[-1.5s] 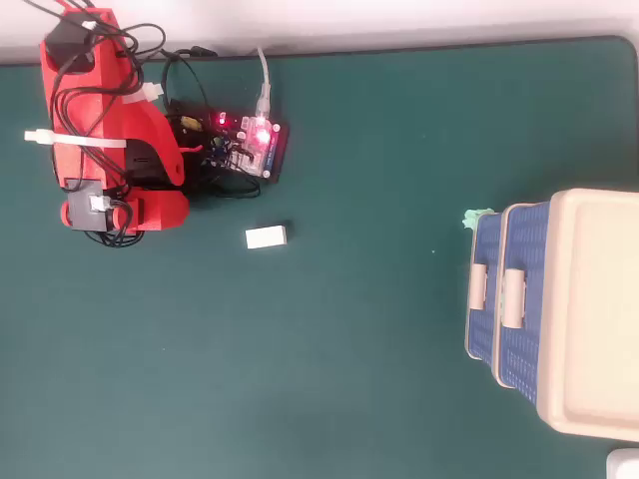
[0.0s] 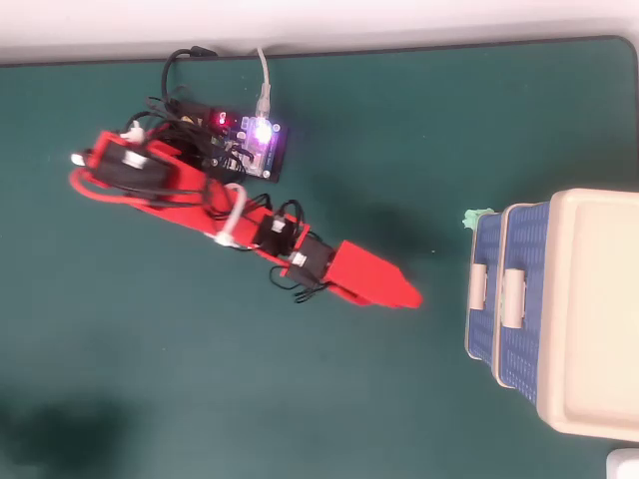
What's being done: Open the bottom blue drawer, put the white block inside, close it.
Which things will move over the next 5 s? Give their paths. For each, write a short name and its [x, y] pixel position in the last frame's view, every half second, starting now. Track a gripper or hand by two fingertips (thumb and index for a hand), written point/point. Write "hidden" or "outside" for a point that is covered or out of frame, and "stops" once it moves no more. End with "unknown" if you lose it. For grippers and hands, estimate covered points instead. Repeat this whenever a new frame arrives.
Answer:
white block: hidden [266, 237] [266, 237] [266, 237] [266, 237] [266, 237] [266, 237] [265, 235] [264, 231] [262, 232] [385, 261]
blue drawer with beige handle: [532, 290] [532, 290] [532, 290] [518, 290] [485, 288] stops
red robot gripper: [421, 300]/[413, 299] [467, 293]/[453, 296] [492, 291]/[478, 292] [475, 290]/[463, 290] [386, 254]/[378, 254] [310, 274]/[281, 240] [269, 251]/[253, 204] [276, 250]/[269, 211] [276, 249]/[268, 215] [275, 249]/[263, 216] [394, 284]/[374, 246]
human hand: outside [25, 476]/[57, 459] [27, 473]/[67, 452] [8, 477]/[36, 459] outside outside outside outside outside outside outside

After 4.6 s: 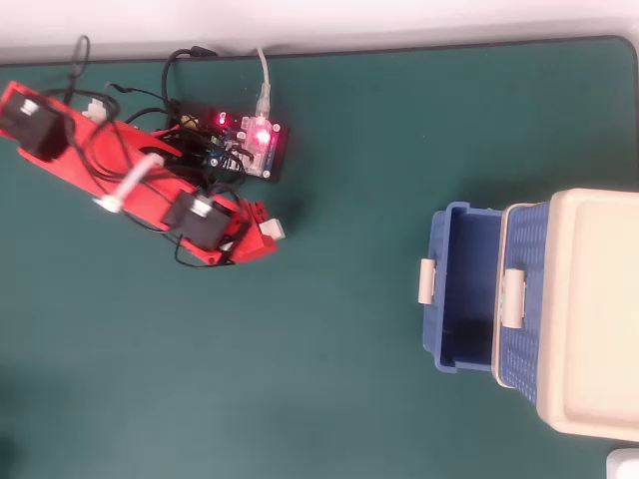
white block: [262, 233] [415, 268] [462, 278] [478, 289] [487, 296] [489, 295] hidden hidden hidden hidden hidden
blue drawer with beige handle: [485, 288] [485, 288] [485, 288] [485, 288] [487, 288] [507, 289] [533, 290] stops
red robot gripper: [275, 249]/[263, 217] [424, 293]/[402, 254] [477, 286]/[453, 258] [446, 276]/[434, 260] [427, 275]/[424, 265] [460, 287]/[457, 278] [417, 290]/[411, 284] [231, 273]/[226, 269] [172, 229]/[167, 225] [182, 207]/[179, 202] [182, 207]/[179, 202]

